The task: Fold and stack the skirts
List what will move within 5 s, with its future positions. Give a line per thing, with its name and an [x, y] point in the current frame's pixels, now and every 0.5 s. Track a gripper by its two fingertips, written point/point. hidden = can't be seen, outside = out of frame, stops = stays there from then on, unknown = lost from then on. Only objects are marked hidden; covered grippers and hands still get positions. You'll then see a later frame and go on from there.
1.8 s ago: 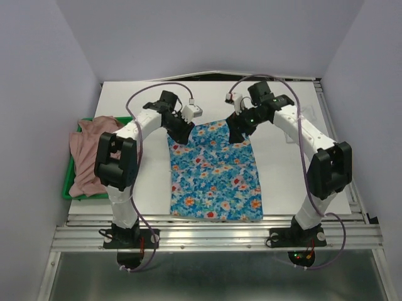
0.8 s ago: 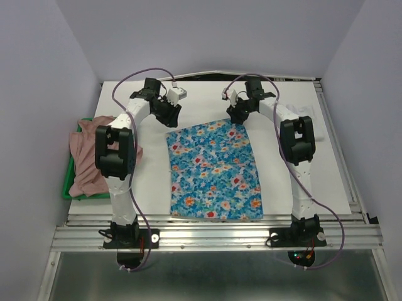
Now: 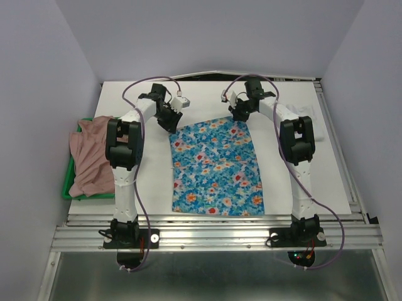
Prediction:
blue floral skirt: [217, 171] [220, 152] [217, 147] [217, 151] stops
robot's left gripper: [173, 130]/[176, 133] [174, 119]/[174, 119] [172, 108]/[172, 108] [180, 164]/[180, 164] [180, 167]/[181, 169] [183, 149]/[185, 154] [185, 167]/[185, 170] [215, 184]/[215, 188] [208, 167]/[208, 177] [196, 176]/[194, 186] [199, 179]/[199, 179]
robot's right gripper: [235, 119]/[235, 119] [237, 99]/[237, 99] [247, 94]/[247, 94] [251, 153]/[251, 153] [249, 162]/[250, 158] [241, 149]/[245, 143] [244, 163]/[249, 160] [239, 137]/[245, 134] [230, 132]/[236, 129] [224, 160]/[229, 159] [225, 160]/[229, 159]

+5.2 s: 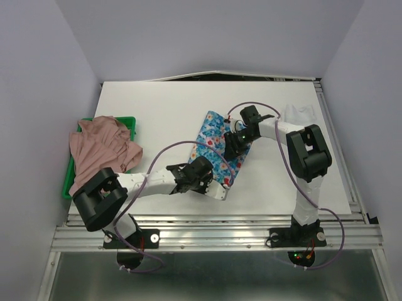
blue floral skirt: [219, 152] [220, 157] [221, 155] [222, 153] [222, 151] [222, 148] [221, 140] [221, 138] [221, 138] [223, 144] [226, 158]
robot's left gripper: [200, 180]/[200, 180] [200, 188]/[200, 188] [205, 193]/[205, 194] [214, 182]/[214, 188] [215, 180]/[216, 187] [214, 174]/[216, 186] [210, 167]/[215, 187] [211, 165]/[217, 182] [211, 171]/[212, 174] [213, 180]/[213, 180] [213, 187]/[213, 187]
robot's right gripper: [225, 160]/[229, 159] [220, 147]/[225, 146] [238, 154]/[248, 154] [241, 172]/[254, 178] [240, 182]/[249, 188] [241, 182]/[241, 182] [235, 168]/[235, 168] [233, 164]/[233, 164] [231, 161]/[231, 161] [234, 144]/[239, 150] [220, 133]/[225, 137]

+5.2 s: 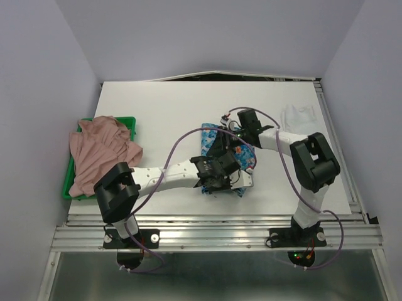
blue floral skirt: [227, 160] [226, 162] [226, 163] [228, 164] [230, 163] [232, 162] [234, 165] [229, 173] [224, 174] [220, 176] [219, 177]
robot's left gripper: [217, 186]/[217, 186] [218, 179]/[218, 179] [218, 180]/[218, 180] [219, 176]/[219, 176] [215, 165]/[215, 165] [218, 166]/[218, 166] [217, 168]/[217, 168] [220, 163]/[220, 163] [221, 158]/[221, 158] [223, 143]/[222, 158] [204, 126]/[210, 146]
robot's right gripper: [207, 154]/[212, 157] [206, 171]/[209, 174] [196, 157]/[200, 158] [198, 164]/[201, 166] [193, 181]/[196, 183] [201, 129]/[206, 130] [232, 138]/[239, 138] [228, 150]/[230, 150] [222, 156]/[224, 156] stops

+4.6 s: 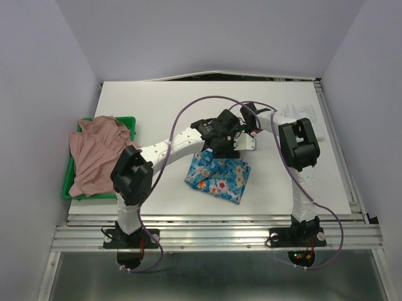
blue floral skirt: [219, 177] [219, 177] [219, 177] [218, 175] [215, 166] [214, 160] [214, 160] [214, 160] [214, 159] [214, 157] [214, 155]
robot's left gripper: [223, 136]/[223, 154] [200, 145]/[206, 164] [204, 161]/[209, 177] [205, 162]/[205, 162] [199, 158]/[199, 158] [184, 137]/[196, 147] [185, 112]/[199, 130] [219, 170]/[219, 179] [223, 177]/[223, 184] [223, 176]/[223, 176] [226, 172]/[226, 172]
robot's right gripper: [222, 157]/[224, 157] [222, 153]/[225, 153] [228, 137]/[232, 136] [234, 157]/[238, 157] [236, 171]/[240, 172] [232, 150]/[237, 150] [241, 130]/[257, 127] [249, 160]/[263, 169] [245, 160]/[256, 171] [244, 166]/[255, 176] [234, 162]/[243, 173]

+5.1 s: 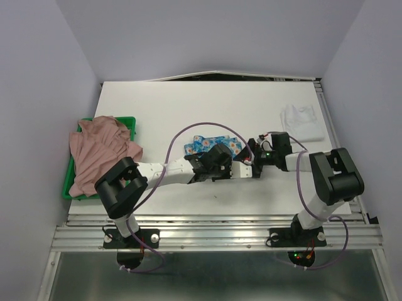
blue floral skirt: [214, 154] [213, 154] [214, 149] [249, 132] [272, 119] [291, 119] [292, 123] [293, 123] [301, 118] [303, 122] [305, 125]
robot's left gripper: [226, 171]/[226, 171] [227, 170]/[227, 170] [226, 166]/[226, 172] [202, 141]/[208, 157] [197, 142]/[204, 157] [196, 143]/[203, 158] [193, 145]/[199, 160] [190, 146]/[197, 162] [190, 147]/[196, 162] [182, 144]/[191, 158] [132, 122]/[148, 130]
robot's right gripper: [231, 161]/[240, 172] [223, 158]/[229, 166] [227, 157]/[227, 157] [257, 135]/[257, 135] [282, 120]/[282, 120] [299, 121]/[299, 121] [304, 127]/[304, 127] [306, 126]/[306, 126] [319, 117]/[319, 117] [307, 127]/[322, 129] [305, 98]/[323, 96]

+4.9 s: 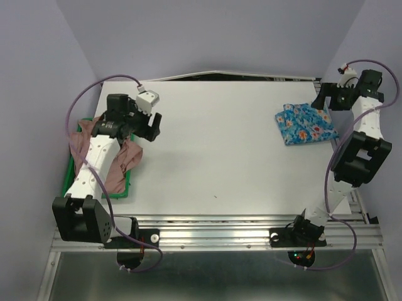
dusty pink skirt: [100, 156] [100, 156] [100, 156] [100, 156] [100, 156] [100, 156] [108, 152] [135, 137] [161, 136] [186, 155] [196, 162]
robot's left gripper: [145, 123]/[160, 132] [75, 154]/[94, 159] [60, 188]/[77, 192] [73, 190]/[80, 191] [74, 179]/[74, 179] [65, 177]/[86, 184] [84, 187]/[84, 187] [101, 97]/[101, 97] [199, 128]/[199, 128] [216, 140]/[223, 150] [169, 145]/[173, 150]
robot's right gripper: [311, 105]/[329, 105] [261, 113]/[276, 106] [258, 117]/[273, 111] [259, 117]/[273, 111] [259, 117]/[273, 111] [258, 117]/[273, 111] [259, 118]/[274, 113] [258, 118]/[273, 112] [262, 117]/[277, 109] [267, 131]/[277, 124] [227, 147]/[232, 142]

